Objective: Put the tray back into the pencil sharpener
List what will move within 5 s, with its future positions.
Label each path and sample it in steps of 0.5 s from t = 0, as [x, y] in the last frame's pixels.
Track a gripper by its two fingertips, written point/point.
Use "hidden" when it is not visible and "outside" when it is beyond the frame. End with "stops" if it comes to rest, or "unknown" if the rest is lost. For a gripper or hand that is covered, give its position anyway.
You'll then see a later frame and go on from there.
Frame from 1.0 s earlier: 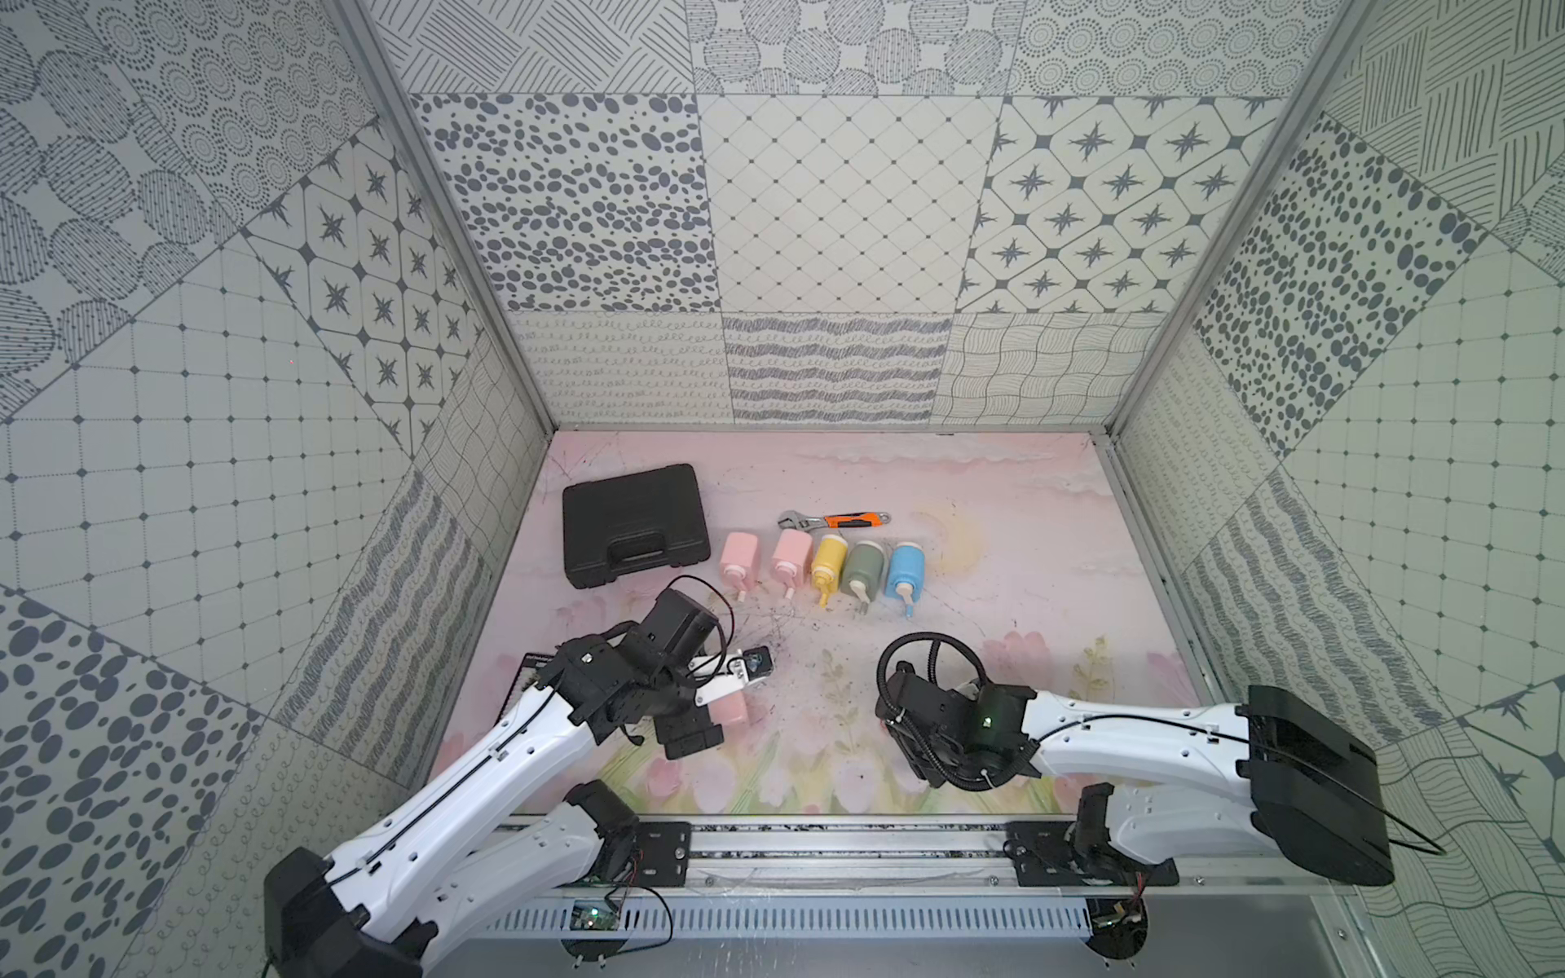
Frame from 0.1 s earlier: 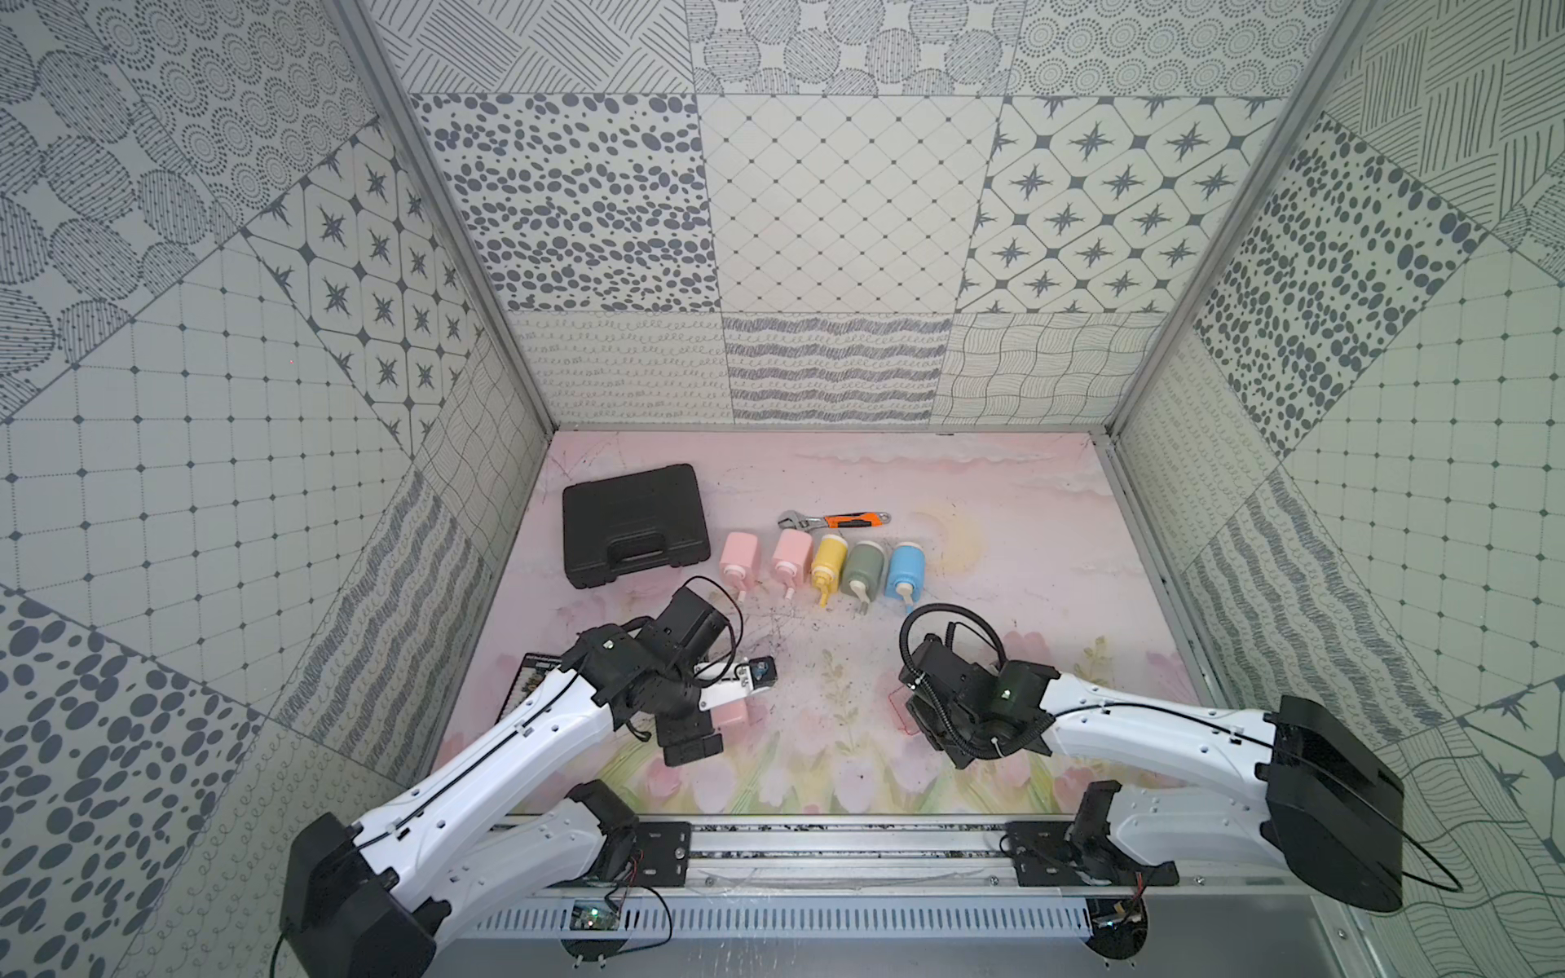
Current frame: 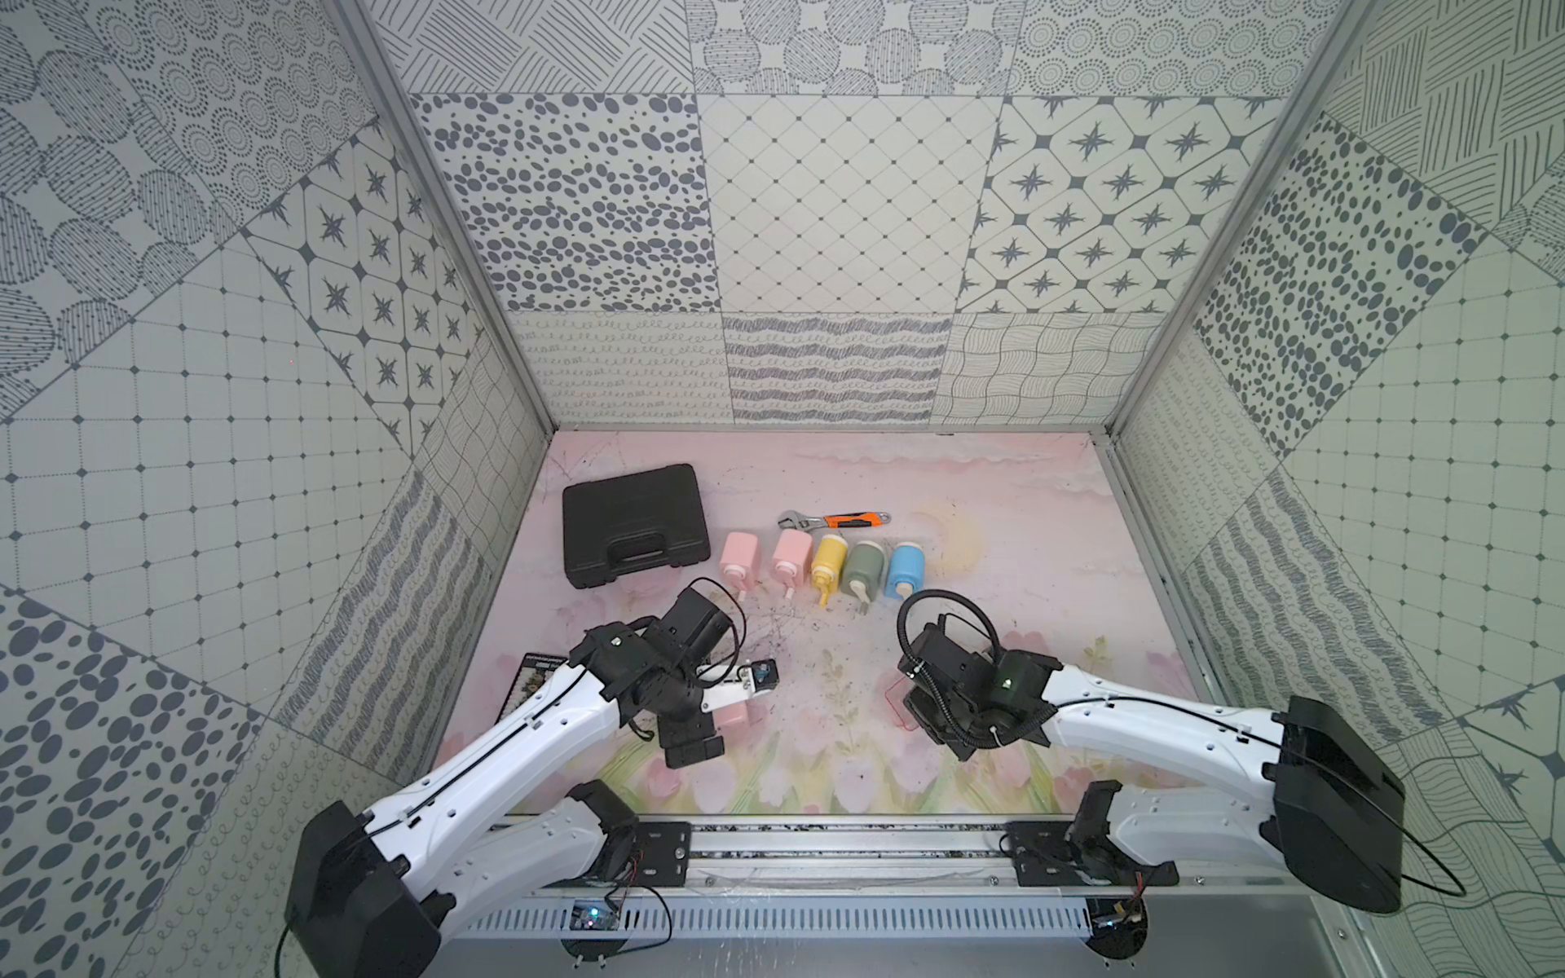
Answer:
pink pencil sharpener: [729, 709] [731, 709] [743, 704] [790, 697] [812, 694] [810, 698] [812, 699] [814, 699] [817, 697] [820, 695] [826, 681]
translucent pink tray: [910, 702] [910, 702] [910, 702] [893, 721] [888, 724] [867, 722] [846, 716] [841, 709] [831, 704] [828, 702] [829, 688]
robot's left gripper: [703, 678]/[713, 748] [708, 692]/[715, 745] [719, 698]/[723, 735] [776, 686]/[778, 723] [793, 679]/[795, 726] [787, 689]/[789, 725] [793, 687]/[795, 726] [796, 688]/[798, 724] [798, 687]/[800, 723] [801, 686]/[804, 721] [806, 680]/[812, 714]
robot's right gripper: [921, 716]/[922, 717] [928, 710]/[929, 711] [927, 708]/[928, 708] [907, 727]/[909, 728] [896, 725]/[909, 727] [878, 723]/[889, 725] [851, 705]/[861, 707] [852, 701]/[857, 702] [844, 704]/[856, 710] [861, 711]/[866, 713] [861, 689]/[869, 695]

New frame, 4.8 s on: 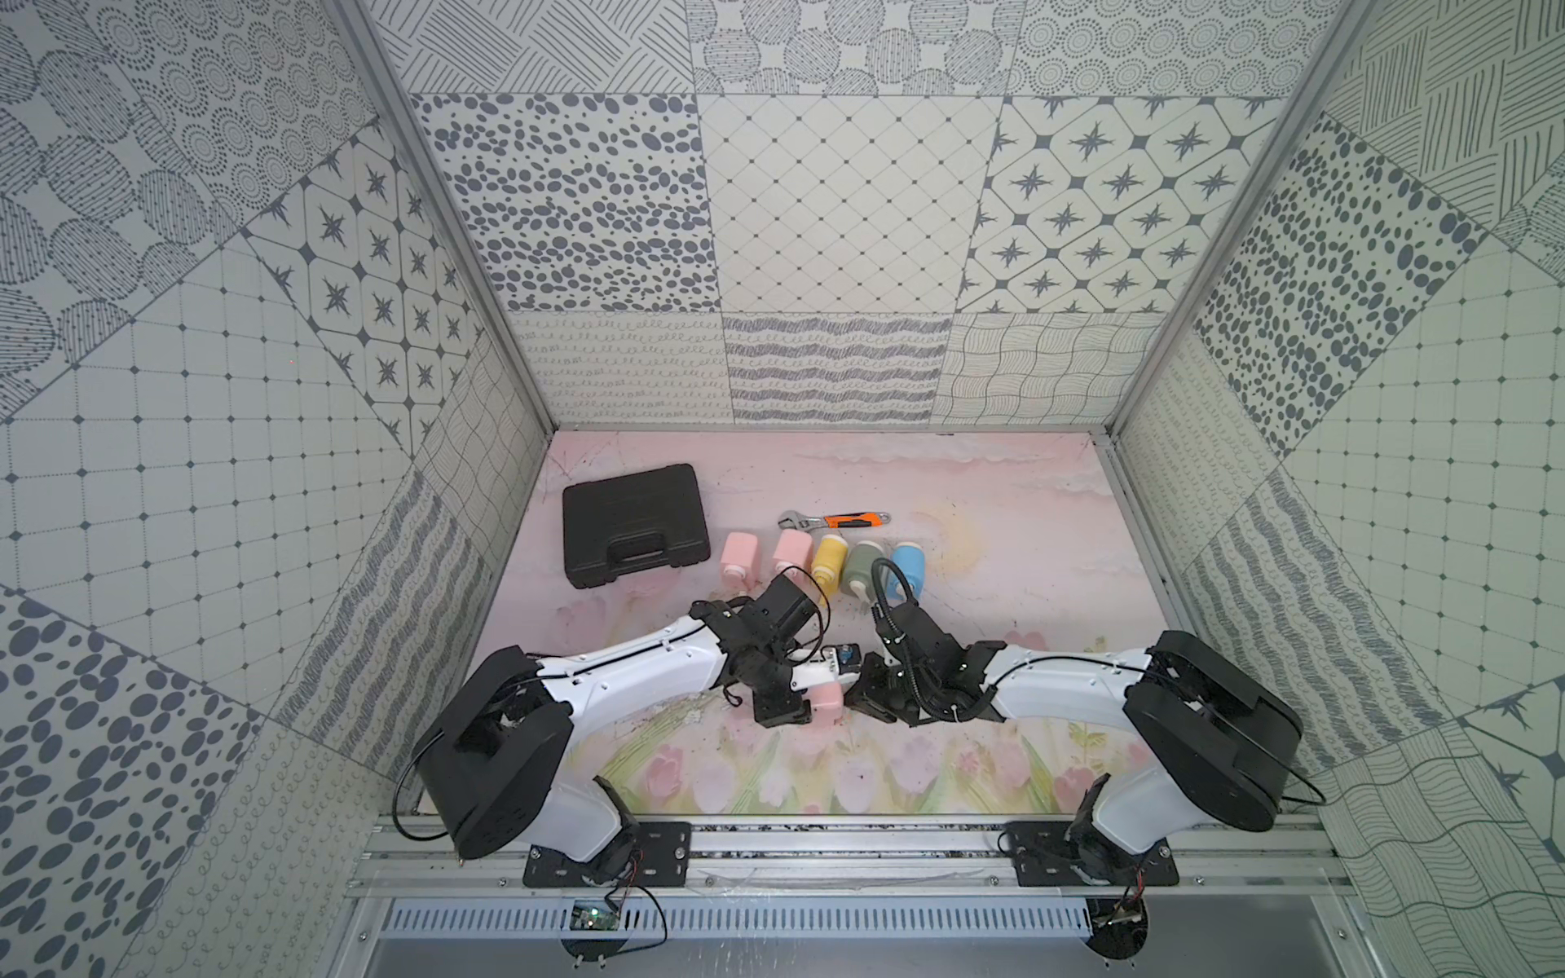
pink pencil sharpener: [824, 692] [829, 664] hidden hidden hidden hidden hidden [956, 592] stops
translucent pink tray: [826, 699] [833, 672] hidden hidden hidden hidden hidden [959, 579] stops
robot's left gripper: [802, 685]/[807, 720] [805, 663]/[819, 696] [888, 636]/[914, 664] [966, 608]/[998, 626] [944, 602]/[976, 613] [938, 600]/[983, 615] [939, 579]/[1002, 605] [726, 547]/[791, 557] [599, 602]/[662, 594] [614, 589]/[673, 589] [619, 575]/[676, 576]
robot's right gripper: [841, 702]/[846, 705] [925, 652]/[934, 659] [1027, 627]/[1038, 635] [1066, 632]/[1079, 640] [1073, 643]/[1087, 651] [1079, 647]/[1093, 656] [1104, 637]/[1129, 653] [1077, 618]/[1118, 632] [1029, 598]/[1070, 604] [1018, 555]/[1054, 556] [988, 558]/[1040, 556]

